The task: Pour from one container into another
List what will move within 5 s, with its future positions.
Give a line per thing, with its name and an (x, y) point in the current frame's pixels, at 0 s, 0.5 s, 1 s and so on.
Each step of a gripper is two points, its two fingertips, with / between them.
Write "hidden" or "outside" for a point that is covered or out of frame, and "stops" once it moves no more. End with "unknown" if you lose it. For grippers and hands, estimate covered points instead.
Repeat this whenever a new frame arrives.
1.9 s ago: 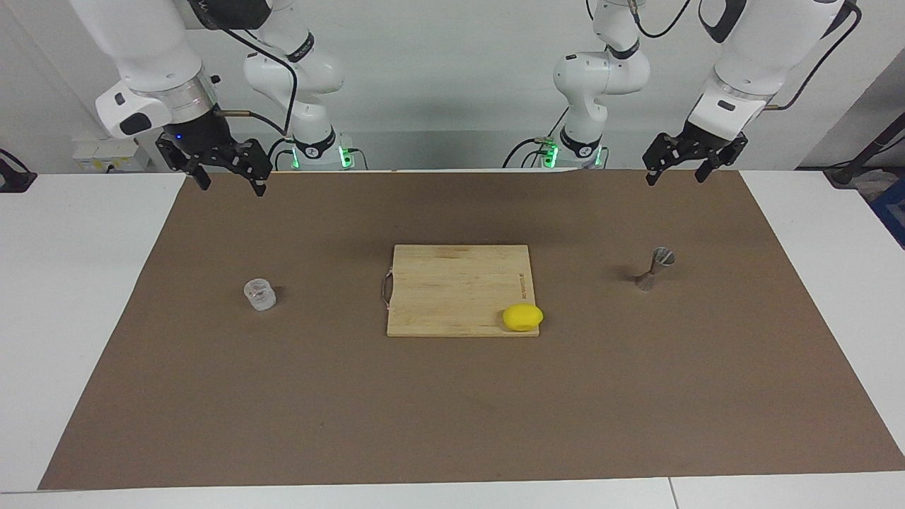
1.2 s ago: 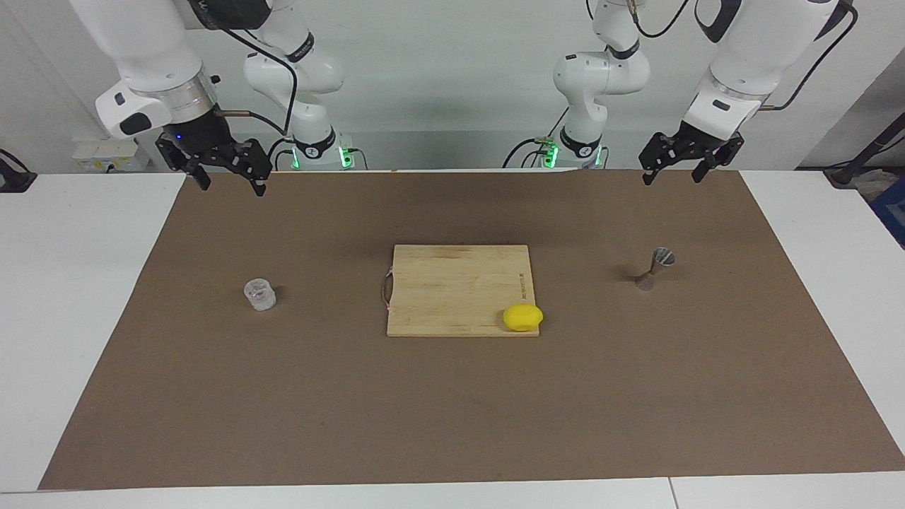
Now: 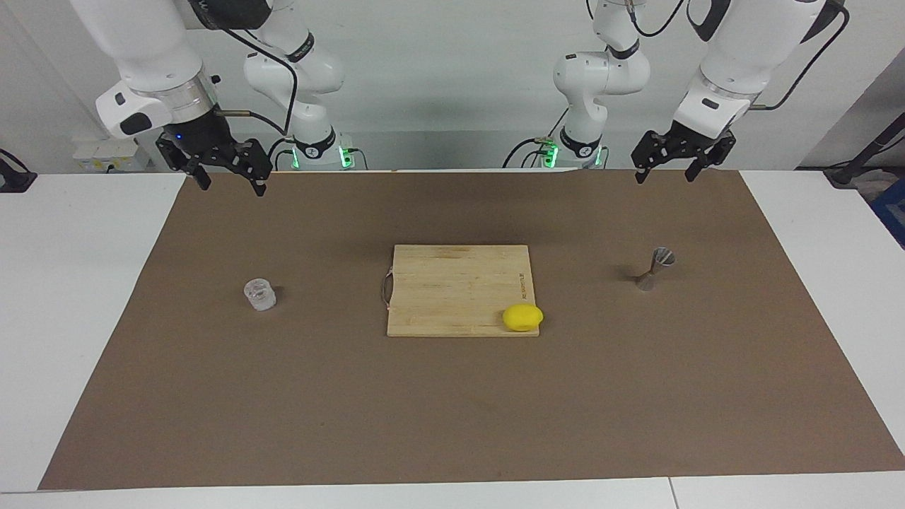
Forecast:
robot's left gripper: (641, 179)/(687, 177) (641, 180)/(687, 182) (655, 189)/(695, 209) (684, 221)/(714, 251) (712, 239)/(733, 275) (711, 239)/(725, 275) (669, 239)/(678, 275) (662, 240)/(672, 276) (649, 249)/(661, 283) (656, 247)/(669, 281) (660, 244)/(674, 277)

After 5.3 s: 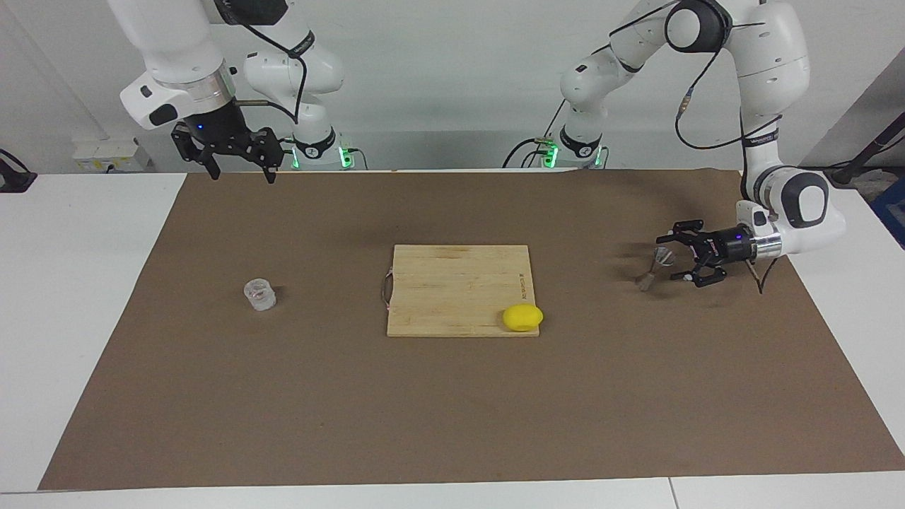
metal jigger: (655, 269) (655, 269) (655, 269) (655, 269) (654, 268) (649, 267) (645, 266) (614, 263) (582, 259) (547, 259) (508, 265)
robot's left gripper: (658, 243)/(672, 277) (655, 241)/(667, 275) (654, 239)/(667, 272) (654, 241)/(666, 271) (654, 245)/(662, 267) (654, 247)/(661, 265) (646, 246)/(652, 265) (615, 248)/(618, 268) (594, 241)/(596, 263) (548, 232)/(549, 254) (481, 239)/(482, 261)

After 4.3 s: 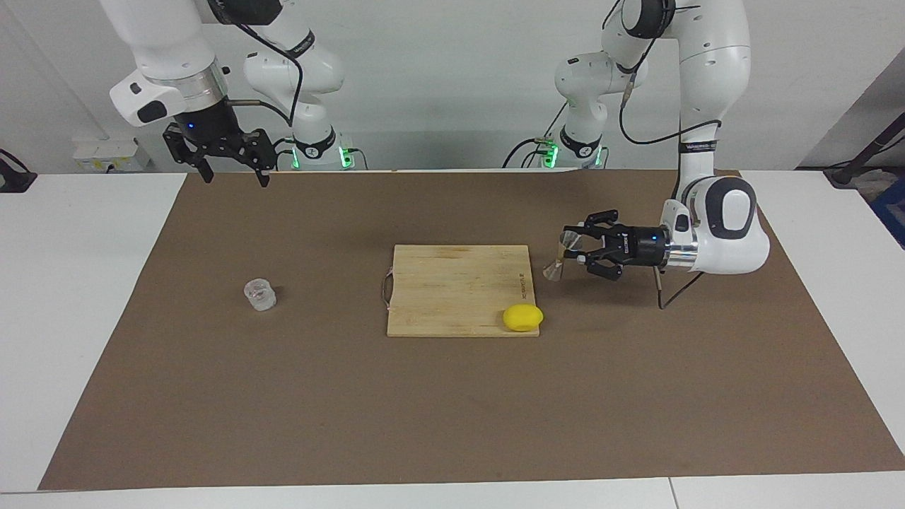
metal jigger: (561, 257) (522, 263) (483, 269) (451, 272) (444, 272) stops
robot's left gripper: (566, 232)/(566, 253) (506, 237)/(506, 259) (452, 244)/(453, 266) (447, 253)/(450, 275) (439, 257)/(442, 278) (435, 257)/(439, 279) (440, 249)/(447, 288) (451, 248)/(457, 285) (473, 248)/(480, 285) (544, 240)/(552, 276) (648, 200)/(662, 239)
robot's right gripper: (212, 179)/(264, 183) (212, 179)/(264, 183) (212, 179)/(264, 183) (226, 175)/(267, 189) (229, 191)/(243, 221) (221, 230)/(220, 266) (230, 269)/(224, 304) (234, 277)/(227, 310) (262, 280)/(256, 311) (271, 283)/(266, 309) (272, 288)/(268, 306)

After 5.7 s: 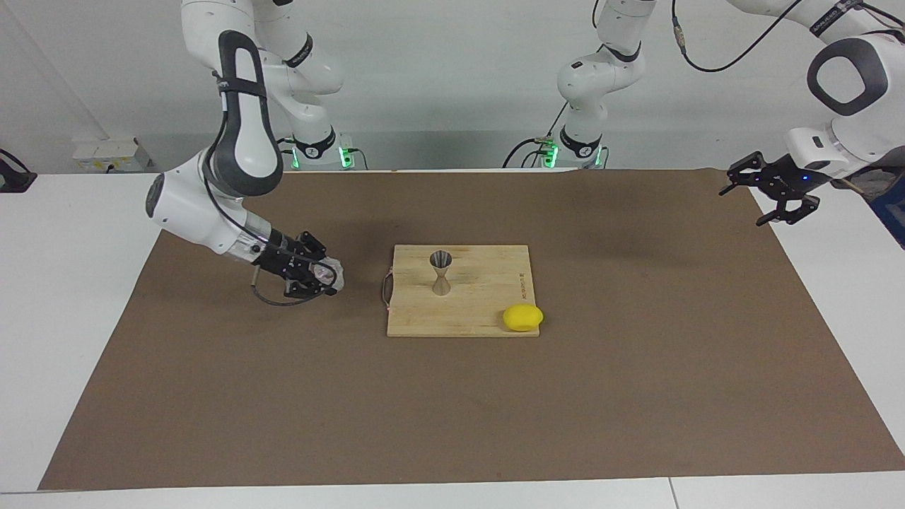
small clear glass: (328, 274) (379, 265) (403, 258) (418, 257) (426, 258) (427, 258) (428, 258) (426, 259) (406, 264) (357, 275) (315, 283)
robot's left gripper: (723, 194)/(758, 221) (720, 196)/(758, 219) (722, 192)/(761, 215) (722, 192)/(762, 214) (723, 190)/(764, 212) (724, 189)/(764, 211) (724, 189)/(764, 211) (724, 189)/(764, 211) (743, 188)/(789, 204) (728, 181)/(775, 189) (677, 187)/(725, 190)
robot's right gripper: (337, 272)/(334, 292) (384, 267)/(382, 286) (402, 260)/(401, 279) (412, 257)/(413, 276) (416, 260)/(419, 278) (414, 262)/(419, 279) (414, 262)/(420, 279) (414, 262)/(417, 280) (408, 264)/(410, 283) (361, 277)/(361, 295) (323, 281)/(322, 298)

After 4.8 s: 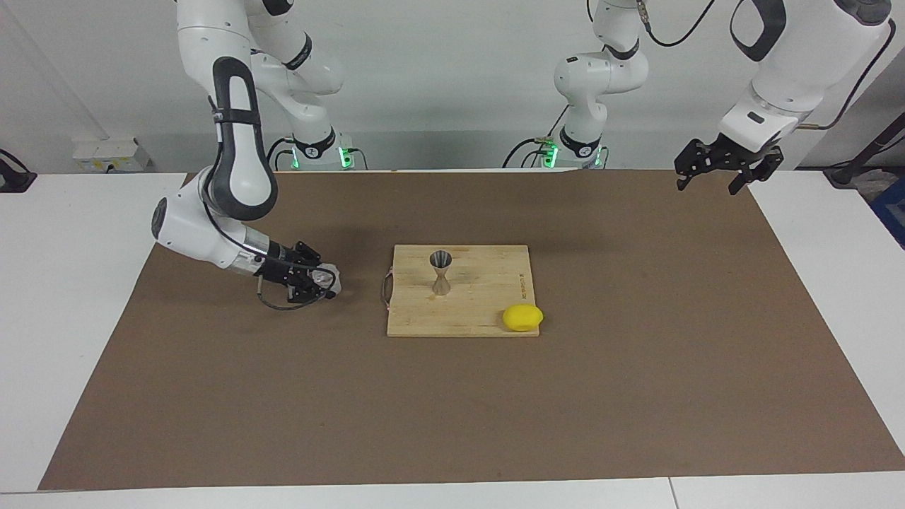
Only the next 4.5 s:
small clear glass: (325, 280) (299, 288) (286, 290) stops
robot's left gripper: (684, 186)/(732, 190) (686, 187)/(734, 189) (696, 187)/(743, 186) (691, 178)/(740, 178) (682, 180)/(731, 180) (685, 178)/(734, 178) (672, 173)/(722, 174) stops
robot's right gripper: (335, 277)/(335, 295) (308, 285)/(307, 302) (296, 287)/(294, 304) (284, 281)/(278, 311) (248, 267)/(245, 297) (265, 258)/(283, 281) (264, 253)/(300, 266) (223, 198)/(267, 209) (211, 190)/(259, 198) (214, 194)/(263, 201)

